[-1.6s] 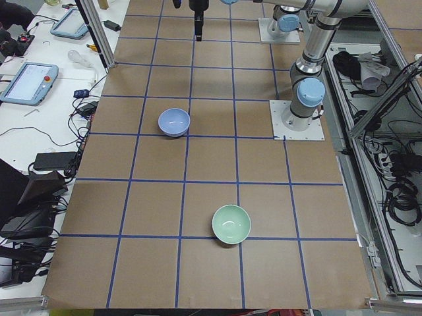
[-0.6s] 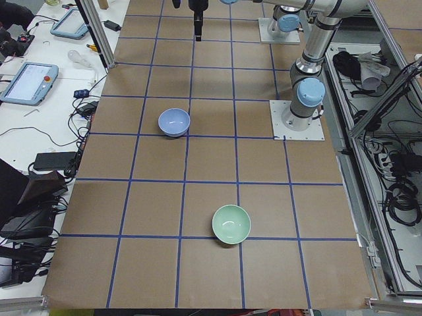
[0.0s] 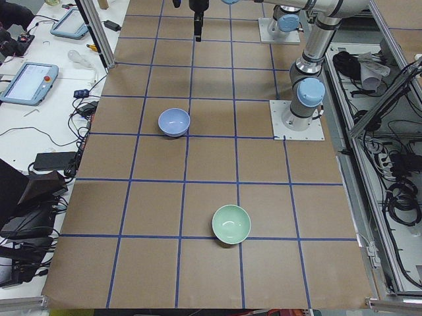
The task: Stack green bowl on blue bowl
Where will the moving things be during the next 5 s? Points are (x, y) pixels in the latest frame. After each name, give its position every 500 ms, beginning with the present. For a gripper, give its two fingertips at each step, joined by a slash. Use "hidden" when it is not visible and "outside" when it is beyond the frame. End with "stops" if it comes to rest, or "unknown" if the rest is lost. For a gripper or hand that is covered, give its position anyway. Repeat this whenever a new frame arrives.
robot's left gripper: (198, 42)/(200, 28) (195, 62)/(202, 49) (196, 96)/(206, 80) (204, 133)/(217, 115) (211, 172)/(227, 155) (216, 201)/(238, 192) (228, 216)/(251, 216) (230, 217)/(252, 219) (237, 224)/(259, 226) (241, 225)/(257, 227) (248, 227)/(250, 227)

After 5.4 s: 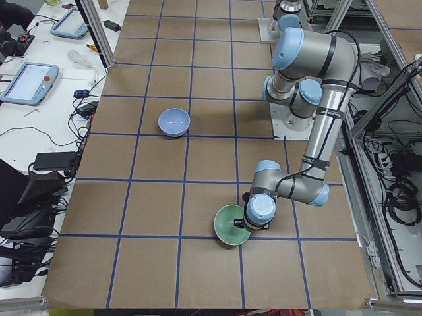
green bowl: (233, 225) (231, 226) (226, 222) (214, 205) (195, 169) (177, 132) (159, 98) (162, 100) (166, 104) (169, 108) (172, 112)
robot's left gripper: (247, 228)/(249, 228) (248, 228)/(249, 228) (245, 227)/(246, 227) (232, 210)/(233, 210) (209, 176)/(211, 176) (187, 134)/(188, 134) (178, 102)/(179, 102) (179, 102)/(180, 102) (182, 107)/(183, 107) (185, 112)/(187, 112) (187, 115)/(188, 115)

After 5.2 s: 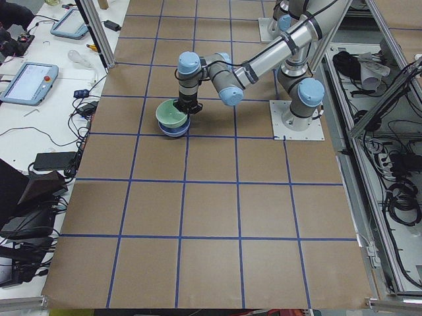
robot's left gripper: (188, 117)/(189, 117) (189, 120)/(190, 120) (190, 121)/(191, 121) (185, 120)/(195, 121) (178, 110)/(197, 111) (186, 89)/(207, 85) (192, 63)/(210, 55) (194, 47)/(204, 35) (195, 40)/(198, 27) (197, 40)/(198, 26) (198, 40)/(199, 27)

